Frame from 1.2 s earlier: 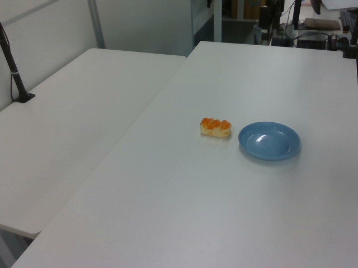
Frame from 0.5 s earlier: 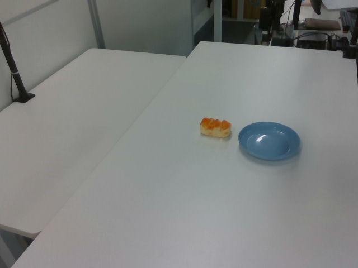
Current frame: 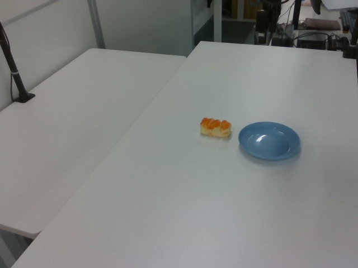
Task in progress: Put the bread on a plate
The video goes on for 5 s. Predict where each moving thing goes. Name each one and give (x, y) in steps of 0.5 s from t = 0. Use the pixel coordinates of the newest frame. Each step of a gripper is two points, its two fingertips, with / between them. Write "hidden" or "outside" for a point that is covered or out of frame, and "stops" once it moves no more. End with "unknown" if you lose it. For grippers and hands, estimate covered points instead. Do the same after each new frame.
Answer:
golden bread roll: (215, 128) (215, 128) (215, 128) (215, 128) (215, 128) (215, 127) (217, 119) (238, 108) (268, 122) (277, 131) (271, 136)
gripper: (272, 32)/(262, 43) (259, 45)/(249, 56) (237, 69)/(228, 81) (226, 94)/(218, 107) (221, 114)/(212, 127) (217, 127)/(211, 136) (213, 120)/(209, 125) (236, 109)/(233, 114) (275, 119)/(274, 125) (277, 132)/(275, 138) (268, 137)/(265, 143)

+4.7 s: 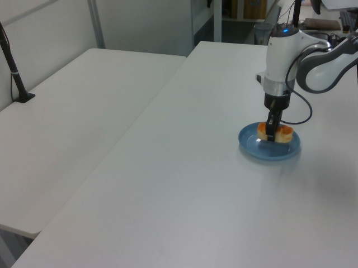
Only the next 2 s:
golden bread roll: (275, 132) (267, 138) stops
gripper: (274, 134)/(271, 140) (267, 133)/(262, 144) (263, 110)/(255, 124) (258, 67)/(249, 80) (267, 43)/(258, 55)

